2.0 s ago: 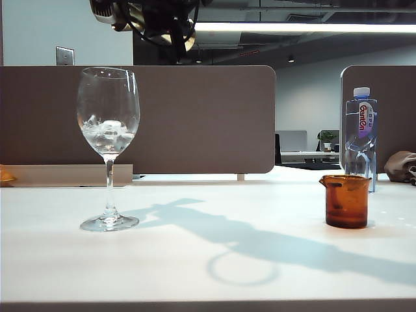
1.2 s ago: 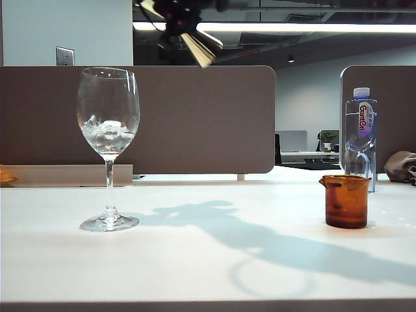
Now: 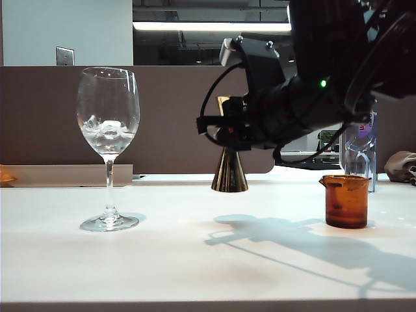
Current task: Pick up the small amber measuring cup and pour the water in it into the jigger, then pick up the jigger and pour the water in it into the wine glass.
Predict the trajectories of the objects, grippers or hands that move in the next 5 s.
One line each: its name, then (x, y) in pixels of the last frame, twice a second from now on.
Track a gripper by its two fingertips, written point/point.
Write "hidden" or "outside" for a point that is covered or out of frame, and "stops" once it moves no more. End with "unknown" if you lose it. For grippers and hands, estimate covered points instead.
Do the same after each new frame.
gold double-cone jigger: (231, 145) (228, 169) (226, 180) stops
robot's right gripper: (219, 139)/(228, 139) (218, 167)/(227, 166) (212, 174)/(226, 173) (203, 175)/(233, 172) (225, 170)/(281, 161) (316, 107)/(322, 107) (372, 116)/(375, 116) outside outside outside outside

